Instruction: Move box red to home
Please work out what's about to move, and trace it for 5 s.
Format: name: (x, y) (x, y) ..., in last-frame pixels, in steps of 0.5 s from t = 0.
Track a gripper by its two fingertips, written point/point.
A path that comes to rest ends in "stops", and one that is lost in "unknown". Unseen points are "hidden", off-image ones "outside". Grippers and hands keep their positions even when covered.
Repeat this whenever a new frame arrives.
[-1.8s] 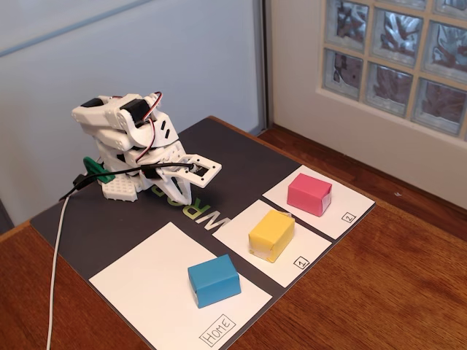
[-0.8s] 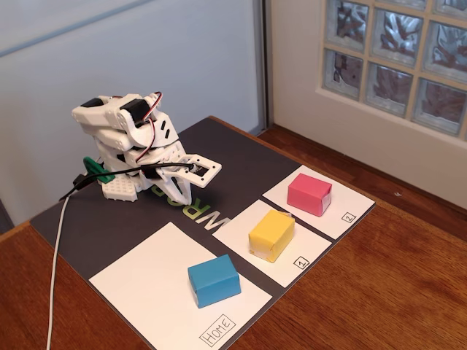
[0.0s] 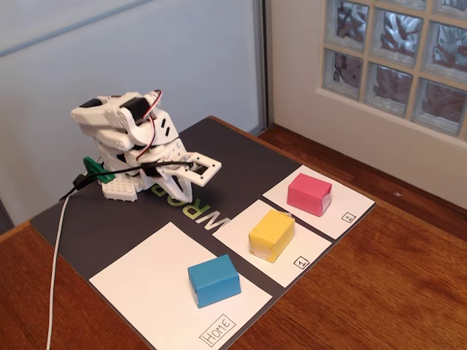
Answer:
gripper: (183, 203)/(183, 203) (191, 184)/(191, 184) (224, 157)/(224, 157) (269, 154)/(269, 154) (297, 169)/(296, 170) (314, 162)/(301, 181) (314, 163)/(292, 194) (318, 177)/(296, 208) (319, 188)/(297, 219) (310, 196)/(301, 209) (306, 188)/(298, 202)

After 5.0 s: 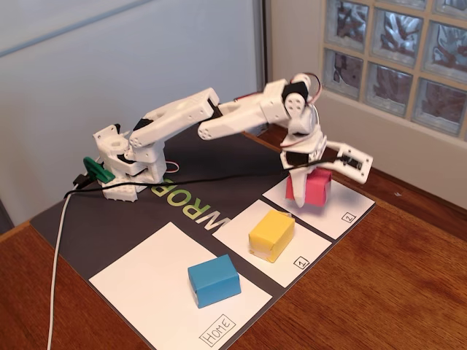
red box: (309, 185) (295, 158) (259, 144) (203, 156) (167, 183) (145, 221) (132, 254) (142, 269) (148, 280) stops
gripper: (306, 187)/(299, 201) (308, 158)/(300, 173) (264, 150)/(252, 164) (203, 161)/(187, 175) (172, 187)/(154, 201) (150, 224)/(126, 234) (141, 256)/(116, 264) (154, 270)/(129, 280) (160, 285)/(136, 295) (160, 285)/(133, 297) (157, 267)/(125, 280)

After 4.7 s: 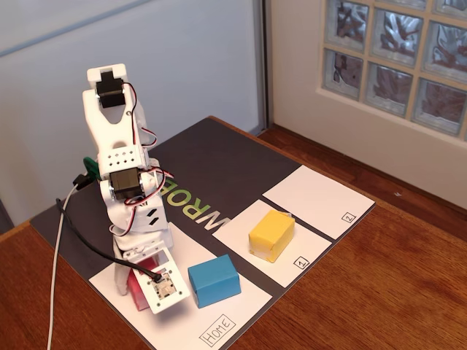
gripper: (159, 281)/(127, 295) (155, 257)/(126, 268) (147, 217)/(127, 224) (168, 172)/(168, 172) (180, 163)/(180, 163) (187, 184)/(187, 184) (185, 206)/(185, 206) (183, 210)/(183, 210) (176, 209)/(176, 209) stops

